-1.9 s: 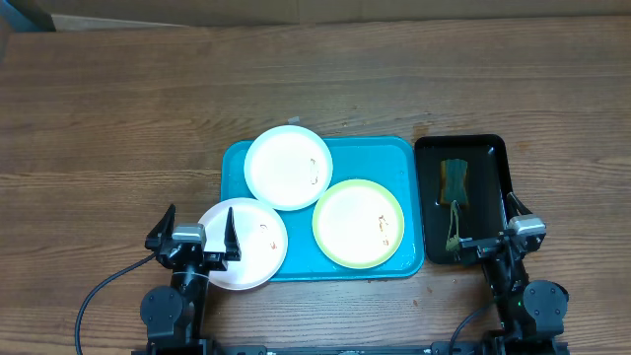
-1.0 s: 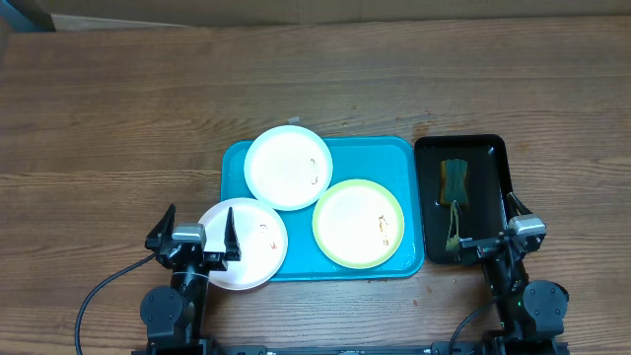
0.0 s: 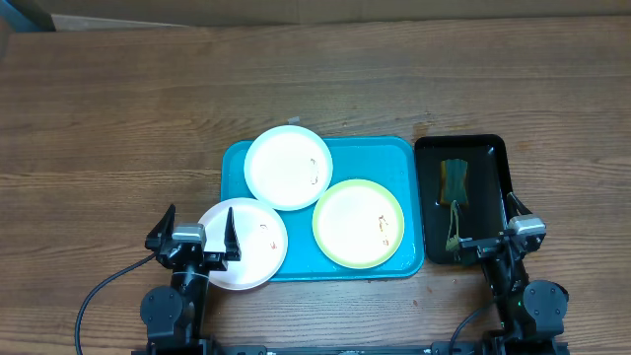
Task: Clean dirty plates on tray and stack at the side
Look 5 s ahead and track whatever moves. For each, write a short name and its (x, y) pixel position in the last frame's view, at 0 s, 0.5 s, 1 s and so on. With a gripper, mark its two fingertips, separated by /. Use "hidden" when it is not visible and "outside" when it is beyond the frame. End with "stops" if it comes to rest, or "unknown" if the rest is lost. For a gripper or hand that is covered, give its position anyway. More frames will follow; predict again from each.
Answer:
robot's left gripper: (175, 209)/(228, 212) (175, 209)/(228, 211) (181, 212)/(231, 212) (178, 191)/(229, 189) (230, 138)/(262, 134) (253, 210)/(296, 202) (293, 217)/(330, 219) (305, 221)/(328, 222) (302, 216)/(324, 217) stops
robot's right gripper: (446, 208)/(498, 196) (446, 208)/(498, 196) (449, 206)/(501, 193) (457, 193)/(513, 179) (446, 139)/(497, 135) (438, 116)/(485, 117) (447, 127)/(495, 140) (448, 151)/(485, 160) (436, 171)/(465, 177) (434, 194)/(461, 198) (443, 201)/(454, 203)

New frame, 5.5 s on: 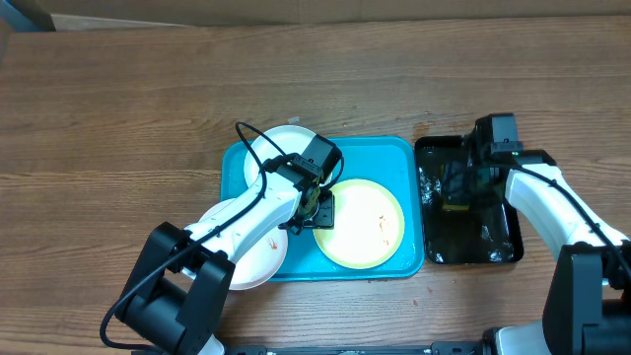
robot's right gripper: (437, 184)/(466, 188) (436, 171)/(468, 176) (436, 175)/(465, 179) (445, 171)/(453, 172) (435, 168)/(463, 172) (439, 175)/(457, 178) (439, 191)/(460, 195) (436, 195)/(459, 200) (438, 187)/(463, 192) stops

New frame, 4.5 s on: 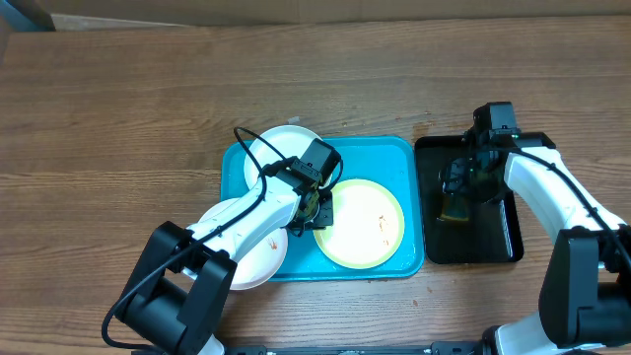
green and yellow sponge: (455, 198) (455, 198) (455, 198) (455, 198) (455, 197) (455, 197) (462, 190) (467, 186) (467, 192) (444, 195) (416, 198)
robot's right gripper: (439, 187)/(464, 191) (438, 191)/(464, 196) (439, 197)/(461, 202) (439, 198)/(456, 201) (439, 200)/(456, 203) (445, 201)/(448, 201) (453, 201)/(453, 201) (465, 196)/(465, 196) (460, 195)/(460, 195) (451, 198)/(451, 198) (428, 206)/(428, 206)

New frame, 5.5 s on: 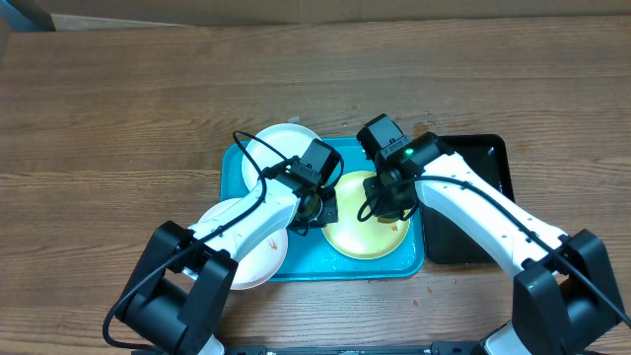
yellow plate: (365, 215) (365, 215) (365, 216) (364, 216) (365, 217) (367, 215) (367, 215) (367, 215) (371, 216) (397, 194) (423, 173)
green and yellow sponge: (388, 200) (392, 215) (387, 221) (373, 223) (391, 184) (441, 189) (451, 189) stops
robot's left gripper: (319, 217)/(319, 217) (319, 217)/(320, 217) (320, 218)/(320, 218) (319, 218)/(319, 218) (320, 218)/(320, 218) (320, 217)/(322, 216) (311, 218)/(331, 215) (320, 219)/(331, 218) (326, 218)/(326, 218) (323, 195)/(323, 195) (346, 158)/(346, 158)
robot's right gripper: (383, 206)/(383, 206) (389, 220)/(390, 220) (383, 223)/(385, 222) (362, 245)/(362, 245) (398, 185)/(398, 185) (440, 188)/(443, 188) (433, 169)/(465, 174) (475, 134)/(514, 154) (474, 133)/(512, 153) (474, 133)/(512, 153) (487, 119)/(523, 141)

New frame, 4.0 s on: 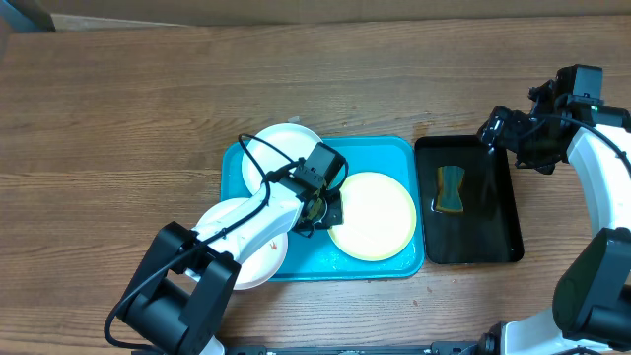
yellow plate: (371, 216) (397, 194) (423, 173) (450, 151) (468, 150) (487, 148) (458, 164) (332, 98) (195, 111) (118, 136) (129, 142)
robot's left gripper: (326, 218)/(326, 218) (323, 195)/(323, 195) (346, 158)/(346, 158) (397, 140)/(397, 140) (446, 156)/(446, 156) (456, 140)/(456, 140) (414, 148)/(414, 148) (294, 98)/(294, 98) (101, 148)/(101, 148) (94, 172)/(94, 172) (107, 180)/(111, 174)
robot's right gripper: (474, 133)/(512, 153) (474, 133)/(512, 153) (487, 119)/(523, 141) (541, 118)/(572, 149) stops

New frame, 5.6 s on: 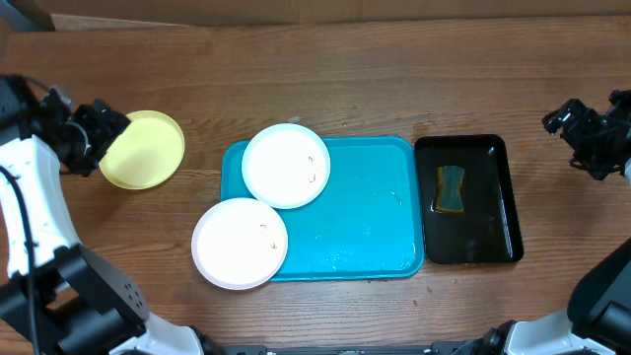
white plate: (286, 166) (286, 166) (286, 166) (288, 166) (296, 167) (304, 169) (327, 177) (325, 181) stops
robot's left gripper: (113, 149)/(137, 121) (220, 173)/(245, 165) (227, 165)/(246, 161) (231, 169)/(247, 166) (237, 168)/(249, 166) (241, 170)/(251, 168) (282, 180)/(295, 178) (282, 176)/(298, 175) (278, 172)/(295, 172) (279, 161)/(296, 161) (275, 174)/(289, 174)

